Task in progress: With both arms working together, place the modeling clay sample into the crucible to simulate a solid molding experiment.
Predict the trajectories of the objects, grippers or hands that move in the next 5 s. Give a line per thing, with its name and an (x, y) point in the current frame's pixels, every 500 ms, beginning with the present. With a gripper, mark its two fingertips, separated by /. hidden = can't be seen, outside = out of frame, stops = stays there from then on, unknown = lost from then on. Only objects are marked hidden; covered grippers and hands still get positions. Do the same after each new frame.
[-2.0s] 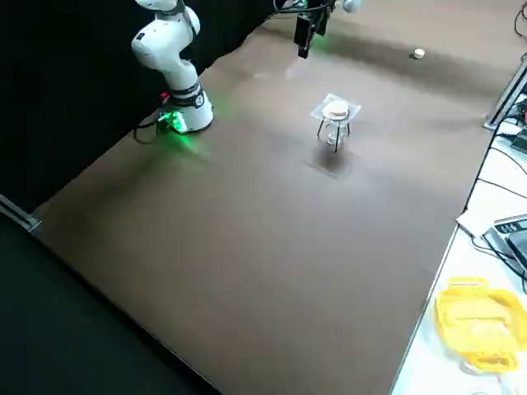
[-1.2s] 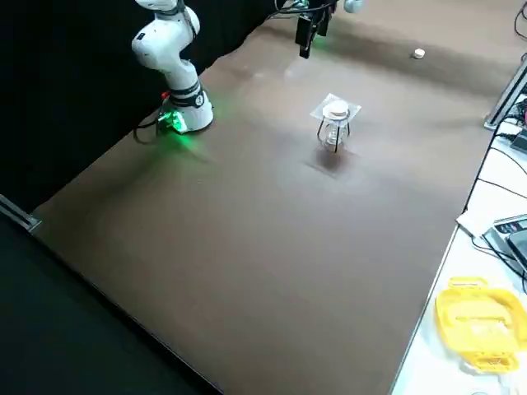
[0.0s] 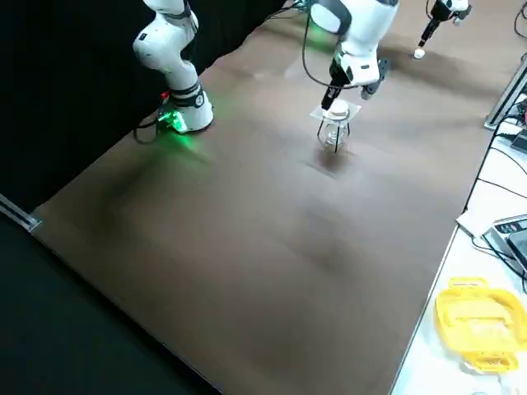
white ceramic crucible: (338, 108) (338, 108) (338, 108) (338, 108) (338, 108) (338, 106) (339, 98) (339, 90) (349, 62) (358, 43) (366, 27)
white modeling clay sample: (419, 53) (419, 53) (419, 53) (419, 53) (419, 53) (419, 53) (430, 32) (441, 10) hidden hidden hidden
robot's left gripper: (421, 46)/(428, 37) (422, 54)/(429, 46) (418, 56)/(425, 47) (417, 57)/(422, 51) (417, 58)/(420, 53) (418, 57)/(421, 53) (430, 44)/(432, 40) (440, 15)/(442, 11) outside outside outside
robot's right gripper: (326, 108)/(334, 93) (331, 112)/(336, 102) (329, 116)/(333, 106) (327, 116)/(330, 108) (328, 113)/(329, 109) (330, 110)/(330, 109) (330, 110)/(330, 109) (330, 93)/(331, 92) (345, 59)/(346, 58) (352, 29)/(353, 28) (363, 16)/(364, 16)

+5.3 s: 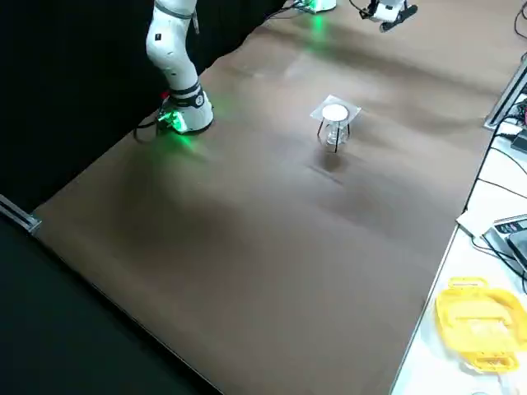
white ceramic crucible: (371, 16) (371, 10) (372, 8) (373, 7) (374, 7) (376, 5) (378, 4) (380, 3) (381, 4) (382, 7) (373, 31)
robot's left gripper: outside outside outside (395, 1)/outside (397, 0)/outside outside outside (409, 3)/outside (408, 6)/outside outside outside
robot's right gripper: (367, 15)/(368, 15) (370, 7)/(371, 6) (370, 6)/(371, 5) (372, 5)/(373, 4) (373, 4)/(374, 4) (374, 2)/(375, 1) outside outside (382, 0)/outside (384, 2)/(385, 2) (386, 9)/(387, 8)

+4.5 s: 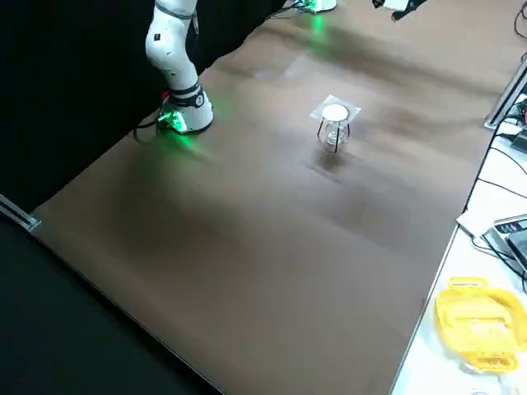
white ceramic crucible: (382, 5) (374, 30) (366, 54) (358, 77) (351, 90) (344, 103) (340, 110) stops
robot's right gripper: (384, 2)/(385, 1) (387, 8)/(388, 7) (370, 41)/(371, 40) (348, 82)/(348, 81) (336, 102)/(336, 101) (332, 111)/(333, 110) (330, 115)/(333, 110) (330, 120)/(341, 101) (334, 118)/(346, 97) (345, 101)/(357, 79) (347, 51)/(357, 29)

